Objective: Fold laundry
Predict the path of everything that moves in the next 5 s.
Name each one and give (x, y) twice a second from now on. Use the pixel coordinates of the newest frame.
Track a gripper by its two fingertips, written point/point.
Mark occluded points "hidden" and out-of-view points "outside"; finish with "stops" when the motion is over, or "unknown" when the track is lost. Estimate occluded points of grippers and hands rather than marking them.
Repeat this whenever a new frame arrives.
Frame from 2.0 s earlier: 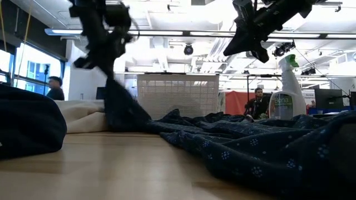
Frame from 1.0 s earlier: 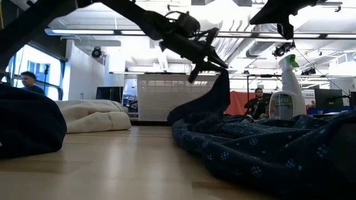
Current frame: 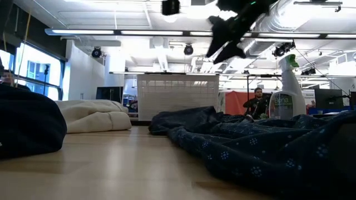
navy patterned shirt: (259, 143) (259, 143) (257, 142) (251, 139) (255, 141) (259, 143) (260, 142) (261, 141) (261, 141) (260, 140) (257, 136)
robot's left gripper: outside outside outside outside outside outside (114, 18)/(120, 16) (117, 22)/(123, 19) (121, 21)/(126, 18) (122, 21)/(126, 18) (127, 20)/(132, 17)
robot's right gripper: (207, 57)/(213, 64) (162, 94)/(170, 98) (160, 120)/(162, 120) (174, 64)/(174, 64) (198, 90)/(198, 90) (202, 101)/(202, 101) (201, 101)/(201, 101) (206, 83)/(210, 85) (187, 101)/(187, 99) (187, 114)/(187, 113) (204, 48)/(204, 48)

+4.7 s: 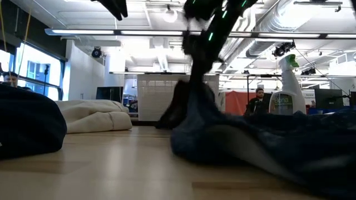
navy patterned shirt: (259, 139) (255, 134) (244, 117) (244, 120) (248, 128) (252, 136) (253, 136) (253, 138) stops
robot's left gripper: (121, 21)/(126, 18) (131, 20)/(136, 16) (133, 22)/(139, 18) (134, 22)/(139, 18) (137, 21)/(142, 17) (147, 15)/(152, 11) (164, 4)/outside (128, 30)/(135, 27) (139, 66)/(146, 65) (143, 105)/(152, 104) (153, 128)/(159, 128)
robot's right gripper: (192, 83)/(192, 83) (210, 57)/(210, 57) (185, 13)/(185, 13) (234, 83)/(234, 83) (224, 68)/(231, 77) (193, 104)/(195, 105) (186, 41)/(186, 42) (218, 91)/(222, 94) (238, 70)/(244, 77) (258, 70)/(262, 79) (250, 64)/(255, 74)

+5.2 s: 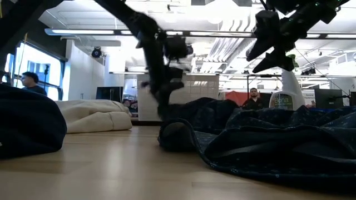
navy patterned shirt: (256, 139) (240, 134) (230, 131) (230, 131) (230, 131) (197, 129) (172, 129) (208, 137) (245, 144) stops
robot's left gripper: (164, 110)/(165, 111) (178, 76)/(178, 76) (151, 73)/(155, 74) (130, 58)/(137, 53) (142, 126)/(154, 118) (153, 116)/(154, 115) (151, 25)/(151, 25) (209, 77)/(218, 64) (131, 11)/outside (99, 35)/(105, 27) (81, 32)/(88, 23)
robot's right gripper: (247, 61)/(253, 72) (244, 56)/(250, 68) (247, 54)/(253, 66) (253, 55)/(256, 67) (247, 41)/(251, 56) outside/(249, 18) (260, 11)/(262, 32) (268, 13)/(268, 35) (286, 13)/(286, 40) (199, 41)/(214, 67) (180, 116)/(188, 121)

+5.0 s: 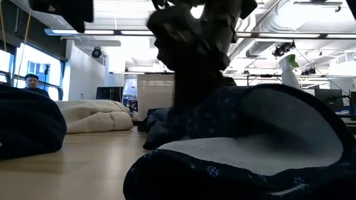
navy patterned shirt: (245, 144) (228, 122) (211, 136) (218, 136) (222, 136) (222, 136) (222, 136) (222, 136) (222, 136) (222, 136) (217, 136)
cream folded garment: (92, 116) (92, 116) (92, 116) (92, 116) (92, 116) (92, 116) (93, 116) (97, 117) (101, 117) stops
robot's left gripper: (81, 32)/(88, 23) (10, 18)/(13, 9) outside (19, 9)/(26, 0) (67, 32)/(74, 27) (121, 55)/(135, 50) (132, 100)/(146, 95) (136, 128)/(148, 125) (186, 81)/(186, 81) (186, 78)/(186, 78) (182, 66)/(182, 66)
robot's right gripper: (180, 116)/(188, 121) outside (206, 22)/(206, 23) outside (315, 25)/(315, 29) (245, 12)/(245, 25) (231, 61)/(234, 67) (218, 85)/(223, 91) (219, 99)/(228, 105) (214, 122)/(223, 126) (214, 87)/(214, 88)

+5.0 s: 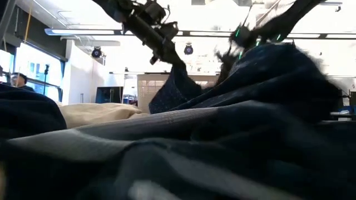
navy patterned shirt: (217, 136) (216, 125) (218, 126) (220, 127) (220, 127) (220, 127) (225, 128) (203, 119) (209, 131) (209, 131) (258, 131)
robot's left gripper: (182, 66)/(182, 66) (175, 83)/(175, 83) (172, 74)/(172, 74) (149, 85)/(155, 83) (158, 61)/(157, 55) (162, 94)/(167, 83) (181, 136)/(186, 131) (203, 10)/(203, 9) outside (138, 1)/outside (136, 21)/outside
robot's right gripper: (214, 87)/(214, 88) (222, 77)/(223, 77) (217, 78)/(217, 78) (217, 72)/(223, 77) (236, 56)/(241, 65) (281, 56)/(286, 68) outside/(290, 8) outside/(294, 2) (303, 30)/(303, 47) (221, 110)/(227, 117) (215, 103)/(215, 103)

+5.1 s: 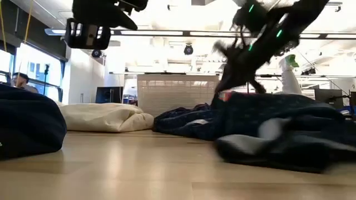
navy patterned shirt: (264, 131) (267, 131) (270, 132) (269, 132) (277, 111) (284, 112) (285, 125) (285, 127) (289, 128) (292, 129) (292, 131)
robot's left gripper: (136, 28)/(144, 6) (176, 37)/(183, 21) (169, 27)/(177, 8) (167, 26)/(175, 7) (170, 29)/(179, 11) (170, 28)/(178, 10) (178, 28)/(186, 12) (187, 94)/(196, 86) (169, 111)/(176, 108) (171, 116)/(177, 113) (179, 68)/(181, 63)
robot's right gripper: (215, 93)/(215, 93) (317, 2)/(316, 3) (348, 122)/(323, 122) (307, 92)/(290, 89) (277, 95)/(276, 95) outside outside (269, 107)/(269, 108) outside (224, 82)/(226, 85) (188, 121)/(190, 123)

